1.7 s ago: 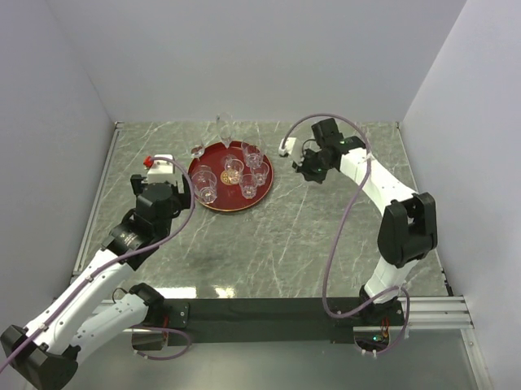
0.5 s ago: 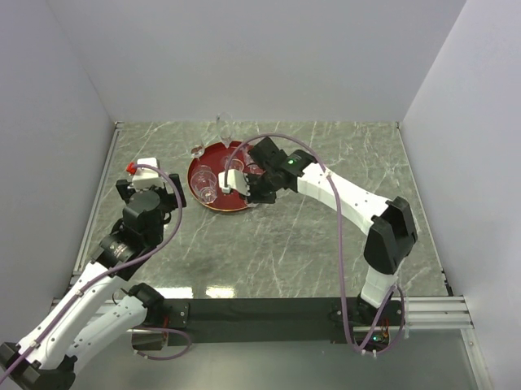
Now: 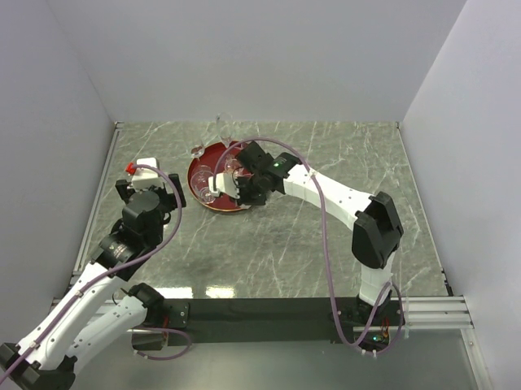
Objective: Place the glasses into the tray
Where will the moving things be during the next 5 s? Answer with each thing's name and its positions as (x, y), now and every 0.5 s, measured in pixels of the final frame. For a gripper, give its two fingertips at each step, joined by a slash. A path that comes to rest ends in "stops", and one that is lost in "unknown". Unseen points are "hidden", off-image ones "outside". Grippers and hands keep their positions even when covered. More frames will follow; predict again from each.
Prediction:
small clear glass tumbler: (246, 199) (240, 195) (234, 191) stops
robot's left gripper: (143, 186)/(176, 182) (142, 185)/(175, 181) (141, 185)/(174, 181) (141, 186)/(174, 182) (140, 186)/(173, 182) (140, 186)/(173, 181) (139, 187)/(173, 182) (135, 187)/(167, 180) (137, 186)/(159, 170) (149, 177)/(160, 163) (153, 177)/(158, 170)
robot's right gripper: (245, 204)/(245, 204) (240, 201)/(240, 201) (235, 197)/(235, 197) (230, 196)/(230, 196) (231, 193)/(231, 192) (230, 194)/(231, 182) (236, 188)/(237, 173) (285, 193)/(289, 178) (300, 208)/(306, 195) stops

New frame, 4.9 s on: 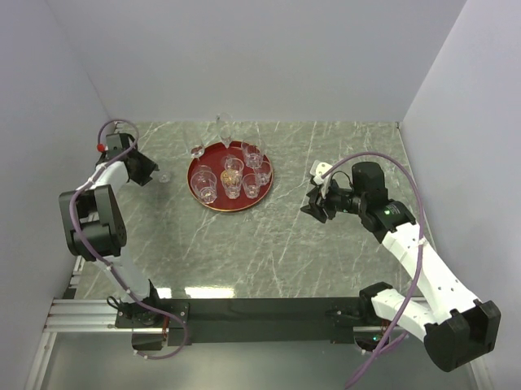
small clear glass tumbler: (162, 174) (162, 182) (170, 188) (206, 192) (225, 197) stops
robot's left gripper: (152, 178)/(158, 169) (154, 176)/(154, 176) (162, 192)/(162, 192) (201, 199)/(202, 199) (216, 201)/(216, 201) (220, 195)/(220, 194) (219, 201)/(220, 201) (217, 202)/(224, 200) (210, 191)/(228, 185) (201, 186)/(227, 180) (176, 185)/(206, 181)
robot's right gripper: (301, 208)/(306, 195) (302, 207)/(308, 194) (303, 207)/(308, 194) (304, 206)/(310, 193) (305, 205)/(311, 193) (305, 205)/(312, 192) (306, 205)/(312, 192) (306, 205)/(312, 192) (307, 204)/(314, 191) (310, 202)/(316, 190) (315, 199)/(322, 188)

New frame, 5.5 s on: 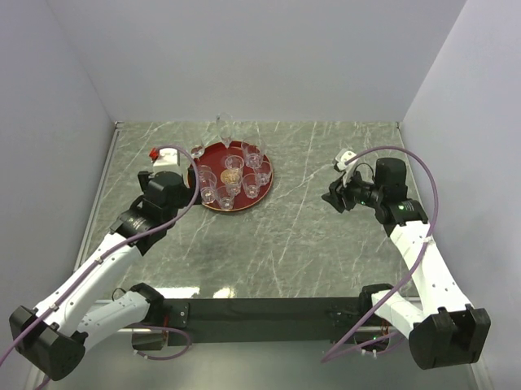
robot's left gripper: (163, 188)/(194, 186) (159, 191)/(190, 188) (156, 191)/(187, 188) stops
robot's right gripper: (322, 196)/(330, 185) (330, 195)/(340, 185) (339, 191)/(357, 180) (348, 182)/(377, 176) (357, 175)/(387, 175) stops

